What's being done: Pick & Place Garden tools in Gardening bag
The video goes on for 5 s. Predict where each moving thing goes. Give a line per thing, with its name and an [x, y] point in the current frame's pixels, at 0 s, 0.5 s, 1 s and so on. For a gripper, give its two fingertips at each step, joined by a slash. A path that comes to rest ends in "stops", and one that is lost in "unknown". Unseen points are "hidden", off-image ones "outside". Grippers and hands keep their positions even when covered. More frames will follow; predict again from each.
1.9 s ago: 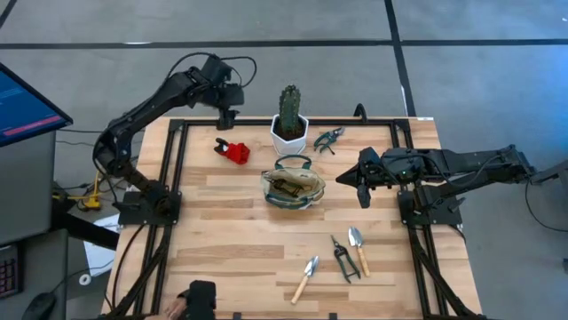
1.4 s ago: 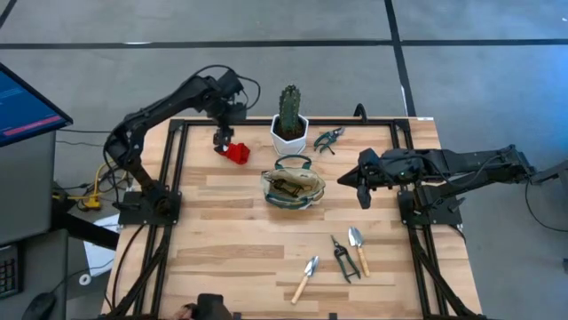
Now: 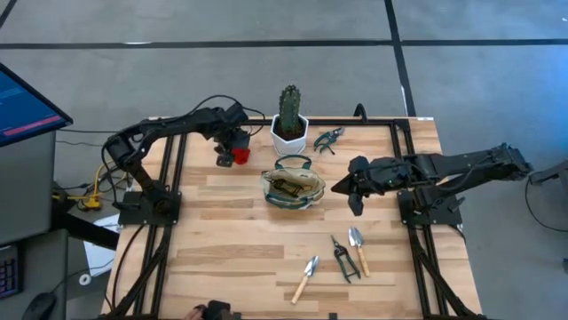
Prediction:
red gardening glove: [233, 151] [233, 151] [233, 151] [229, 142] [220, 125] [215, 124] [210, 124] [222, 131] [243, 146] [261, 157] [272, 164]
robot's left gripper: [238, 143]/[235, 157] [231, 146]/[230, 160] [232, 148]/[232, 158] [229, 147]/[230, 150] [212, 122]/[214, 126] [194, 121]/[197, 124] [210, 125]/[211, 128] [227, 128]/[228, 132] [248, 143]/[249, 147] [270, 161]/[271, 165] [275, 160]/[275, 165]
robot's right gripper: [331, 188]/[331, 188] [331, 187]/[331, 187] [331, 187]/[331, 187] [331, 187]/[331, 187] [331, 187]/[331, 187] [329, 187]/[329, 187] [329, 186]/[329, 186] [329, 187]/[329, 187] [329, 187]/[329, 187] [326, 184]/[326, 184] [322, 178]/[322, 178]

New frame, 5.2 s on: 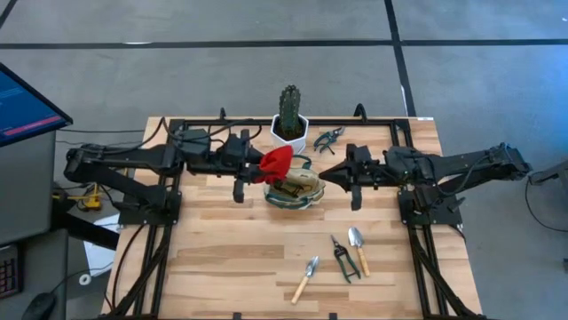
red gardening glove: [275, 165] [280, 169] [286, 162] [293, 161] [301, 161] [302, 161] [304, 161] [305, 161] [304, 160] [302, 159] [294, 162]
robot's left gripper: [279, 163]/[279, 168] [284, 168]/[284, 172] [289, 161]/[289, 165] [300, 165]/[299, 169] [305, 161]/[305, 165] [308, 161]/[308, 165] [308, 159]/[307, 164] [307, 154]/[305, 164] [295, 140]/[292, 157] [258, 130]/[255, 148] [241, 126]/[237, 145]
robot's right gripper: [319, 174]/[319, 174] [309, 166]/[309, 166] [305, 165]/[306, 151] [304, 165]/[307, 144] [304, 168]/[306, 146] [305, 166]/[305, 148] [306, 156]/[306, 153] [305, 157]/[306, 154] [305, 157]/[305, 155] [304, 156]/[304, 153] [291, 158]/[292, 155]

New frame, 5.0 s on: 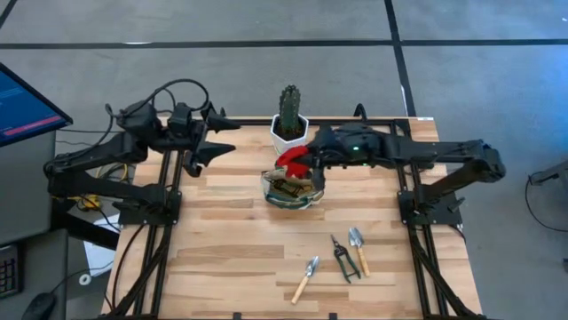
red gardening glove: [294, 162] [284, 169] [283, 178] [286, 185] [289, 189] stops
robot's right gripper: [291, 158]/[292, 155] [280, 165]/[281, 162] [284, 178]/[285, 175] [286, 186]/[287, 183] [291, 189]/[292, 186] [290, 192]/[294, 179] [284, 178]/[286, 167] [287, 173]/[287, 171] [294, 157]/[294, 156] [304, 155]/[304, 154] [314, 153]/[314, 153]

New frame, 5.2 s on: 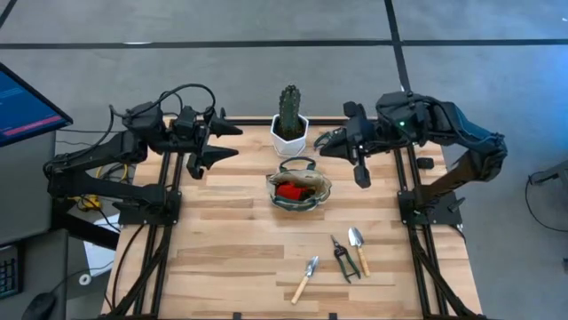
robot's left gripper: [244, 132]/[240, 150] [247, 138]/[244, 156] [248, 139]/[245, 156] [248, 139]/[245, 156] [248, 139]/[244, 155] [250, 143]/[248, 155] [250, 145]/[248, 153] [235, 177]/[234, 179] [230, 197]/[230, 197] [239, 206]/[239, 206] [245, 209]/[245, 210]
robot's right gripper: [320, 153]/[320, 153] [329, 162]/[329, 162] [342, 171]/[342, 171] [336, 178]/[336, 178] [329, 181]/[329, 181] [326, 174]/[326, 174] [325, 176]/[325, 176] [334, 180]/[334, 180] [347, 188]/[347, 188] [356, 204]/[356, 204] [364, 232]/[364, 232]

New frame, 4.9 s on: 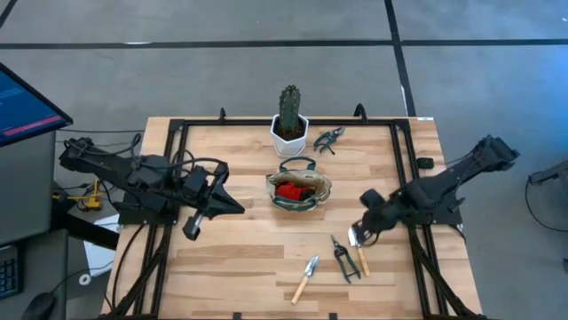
wide trowel with wooden handle: [359, 250] [359, 250] [358, 250] [355, 250] [353, 251] [353, 251] [355, 247] [348, 223] [332, 203] [319, 193] [306, 185]
robot's left gripper: [245, 210]/[245, 210] [245, 209]/[245, 210] [245, 209]/[245, 210] [245, 210]/[245, 210] [245, 209]/[245, 210] [245, 209]/[245, 210] [245, 208]/[245, 208] [234, 177]/[234, 177] [245, 164]/[245, 170] [264, 164]/[267, 172] [275, 159]/[281, 166]
robot's right gripper: [363, 227]/[363, 227] [363, 256]/[364, 255] [357, 266]/[366, 261] [359, 265]/[366, 261] [362, 262]/[365, 260] [363, 263]/[366, 261] [368, 258]/[371, 255] [352, 237]/[354, 234] [334, 215]/[336, 213] [312, 194]/[315, 191] [309, 186]/[311, 183]

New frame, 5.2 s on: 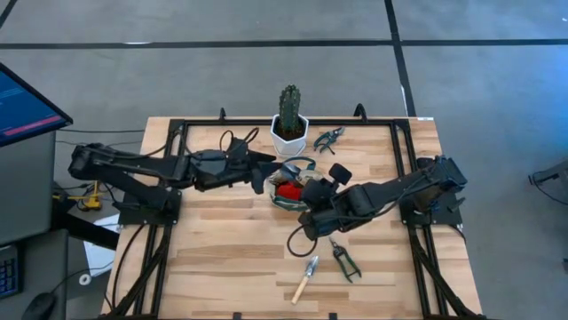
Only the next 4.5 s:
wide trowel with wooden handle: [301, 181] [302, 178] [302, 177] [302, 177] [301, 176] [291, 170] [270, 163] [261, 166] [254, 174] [252, 175]
robot's left gripper: [276, 157]/[282, 163] [288, 162]/[294, 167] [291, 164]/[295, 167] [293, 166]/[293, 166] [293, 167]/[293, 167] [288, 160]/[288, 160] [260, 154]/[260, 154] [254, 159]/[254, 159] [249, 163]/[249, 163] [245, 165]/[245, 165]
robot's right gripper: [308, 186]/[310, 183] [308, 182]/[310, 179] [308, 182]/[310, 179] [308, 182]/[310, 179] [307, 194]/[312, 186] [318, 204]/[322, 194] [324, 197]/[324, 197] [335, 203]/[335, 203] [321, 225]/[321, 225] [318, 226]/[318, 226]

